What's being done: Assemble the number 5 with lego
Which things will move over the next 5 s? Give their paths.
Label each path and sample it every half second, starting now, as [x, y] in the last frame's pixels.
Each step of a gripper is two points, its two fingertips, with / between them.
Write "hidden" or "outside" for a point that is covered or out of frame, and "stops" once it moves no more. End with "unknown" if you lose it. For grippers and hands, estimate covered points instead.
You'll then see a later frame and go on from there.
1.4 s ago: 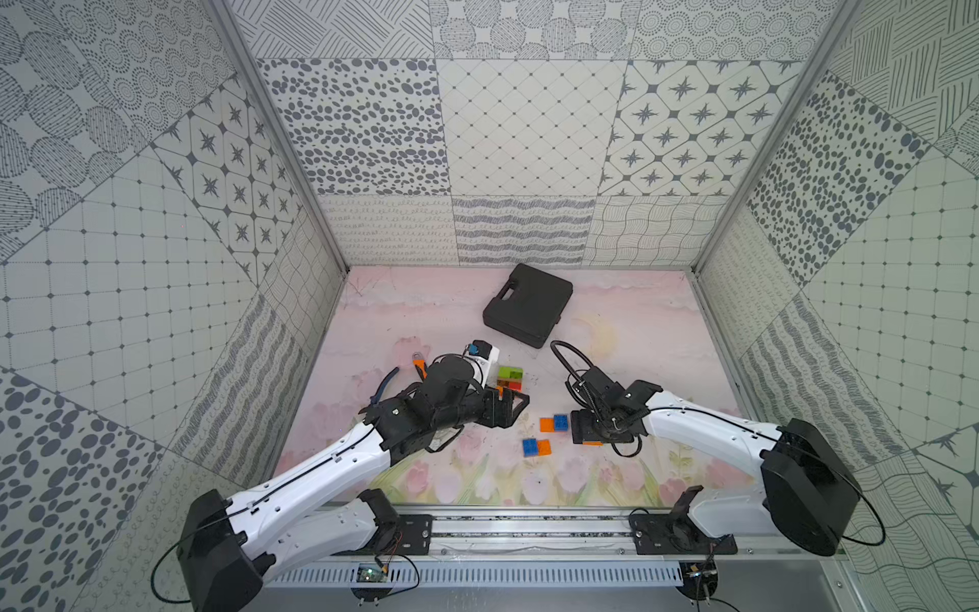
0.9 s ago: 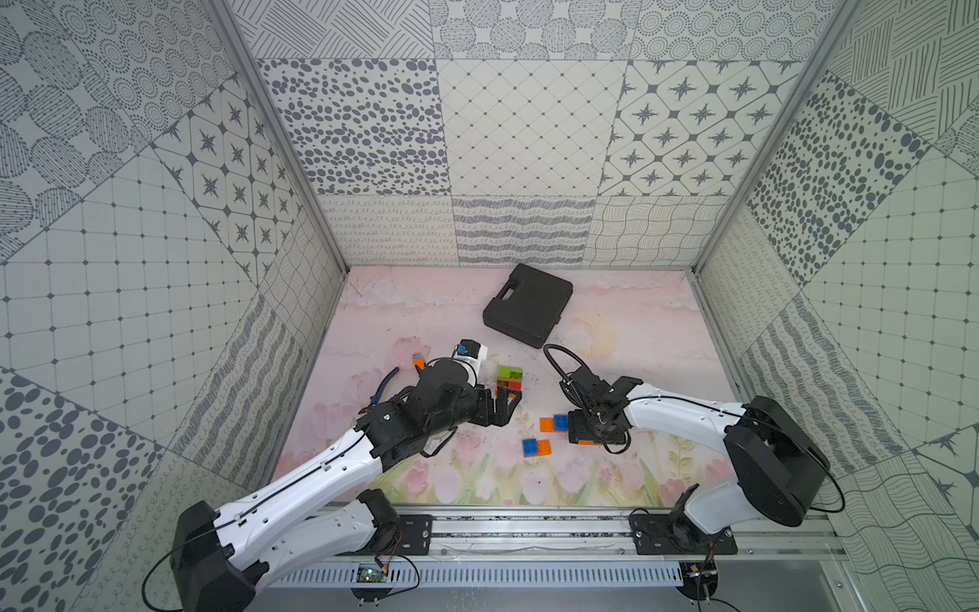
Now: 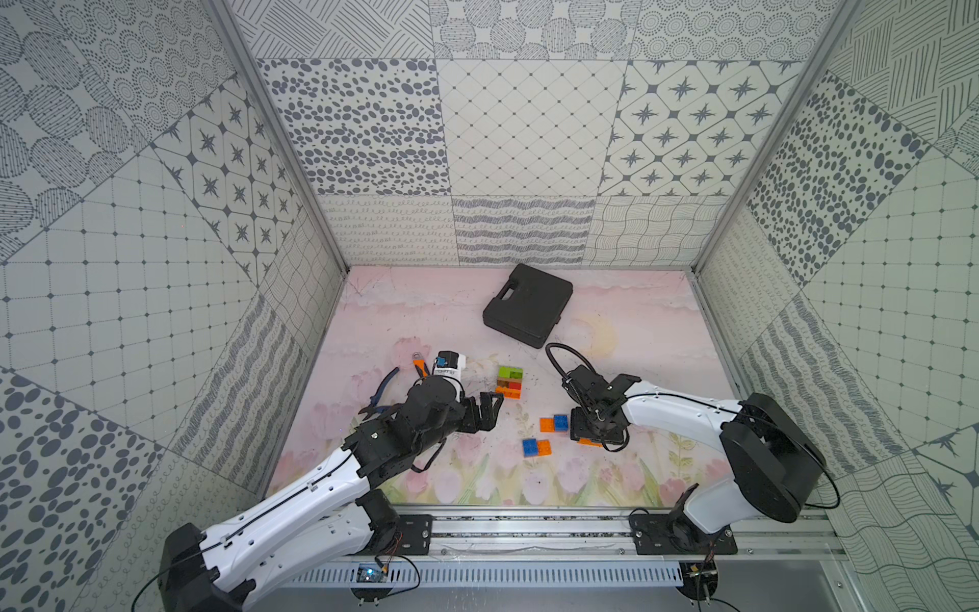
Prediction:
long orange lego brick: [590, 441] hidden hidden hidden hidden [538, 451] stops
robot's left gripper: [465, 394]/[501, 396] [465, 397]/[502, 398] [465, 410]/[501, 406] [442, 413]/[478, 403] [437, 417]/[472, 406] stops
robot's right gripper: [575, 435]/[603, 438] [575, 436]/[602, 438] [535, 439]/[562, 436] [525, 442]/[551, 437] stops

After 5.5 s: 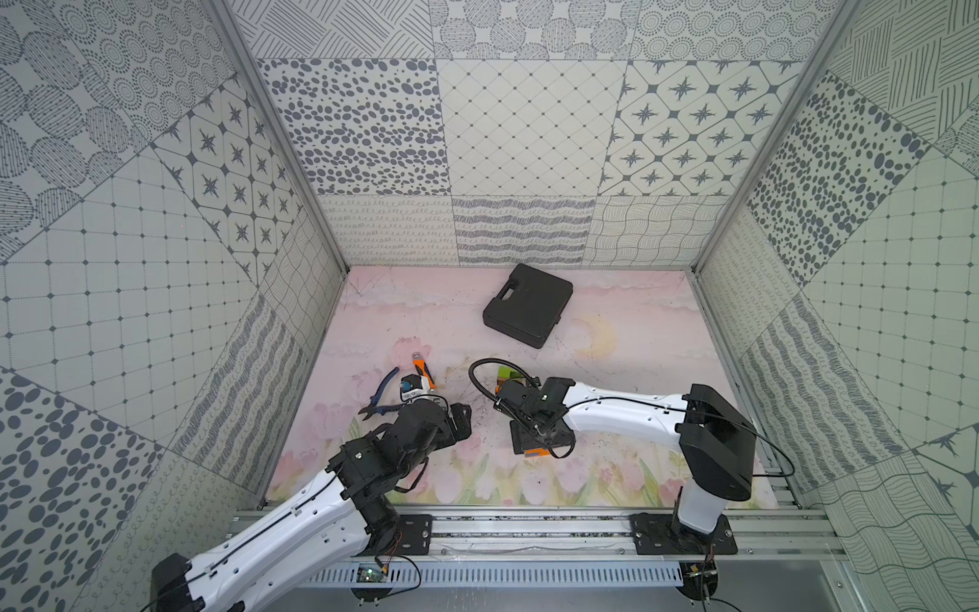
robot's left gripper: [432, 420]/[469, 409] [445, 422]/[482, 413] [448, 421]/[484, 412] [448, 421]/[484, 412] [448, 421]/[484, 412] [448, 421]/[484, 412] [455, 420]/[491, 413] [474, 422]/[510, 416] [484, 420]/[518, 415] stops
robot's right gripper: [522, 443]/[557, 437] [521, 445]/[555, 442] [523, 447]/[553, 444] [522, 447]/[553, 445] [524, 449]/[555, 449] [531, 450]/[559, 449] [542, 435]/[570, 435] [548, 419]/[576, 421] stops

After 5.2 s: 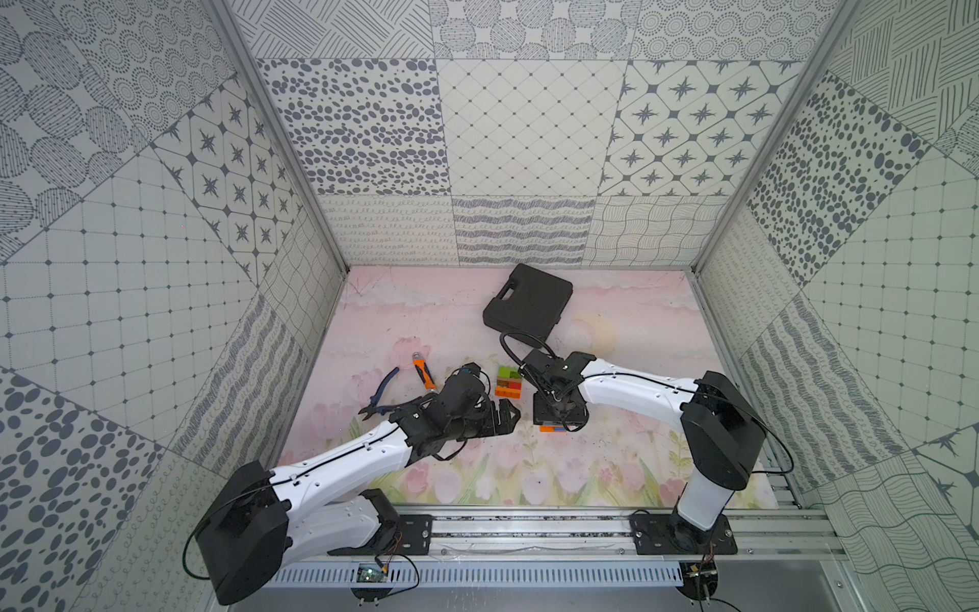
robot's right gripper: [541, 419]/[568, 420] [540, 419]/[567, 420] [539, 420]/[566, 420] [539, 420]/[566, 421] [539, 420]/[567, 421] [534, 417]/[572, 418] [554, 407]/[590, 402] [551, 412]/[572, 396] [548, 413]/[562, 393] [546, 425]/[556, 406] [546, 422]/[553, 411]

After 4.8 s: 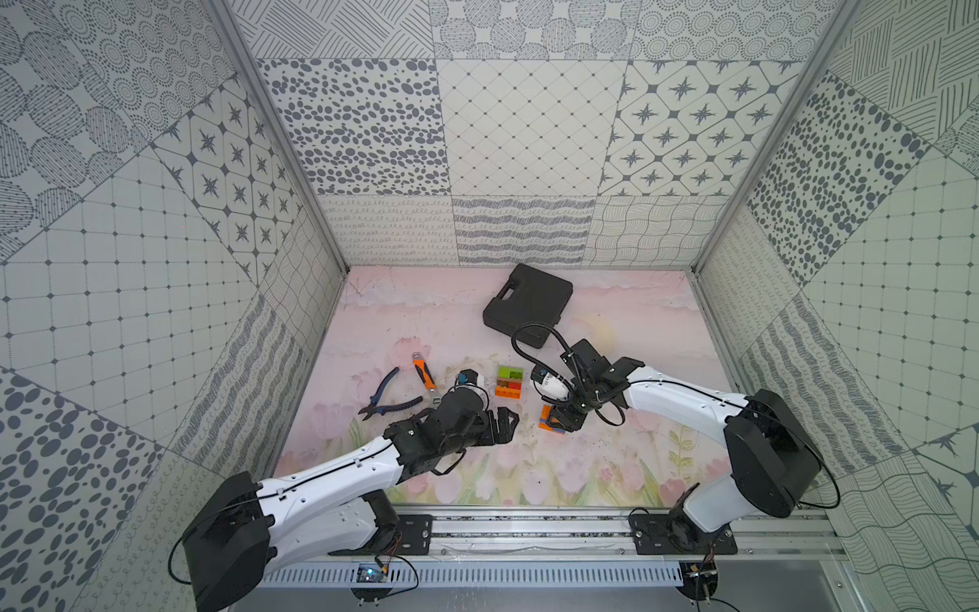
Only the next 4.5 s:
long orange lego brick: [552, 418] [549, 420] [540, 426] [531, 430] [522, 434] stops
blue and orange lego piece: [554, 413] [551, 415] [542, 420] [532, 423] stops
orange and blue lego piece: [552, 424] [548, 426] [537, 434] [529, 438] stops
robot's left gripper: [483, 421]/[518, 418] [483, 421]/[518, 418] [473, 413]/[507, 409] [463, 413]/[498, 409] [463, 415]/[499, 411] [464, 412]/[500, 409] [439, 387]/[479, 383] [385, 369]/[425, 361] stops
robot's right gripper: [547, 425]/[554, 411] [545, 423]/[551, 414] [535, 429]/[539, 420] [517, 438]/[519, 428] [516, 439]/[519, 424] [516, 422]/[522, 402] [574, 363]/[609, 346] [629, 360]/[667, 363] [613, 346]/[648, 343] [618, 351]/[653, 349]

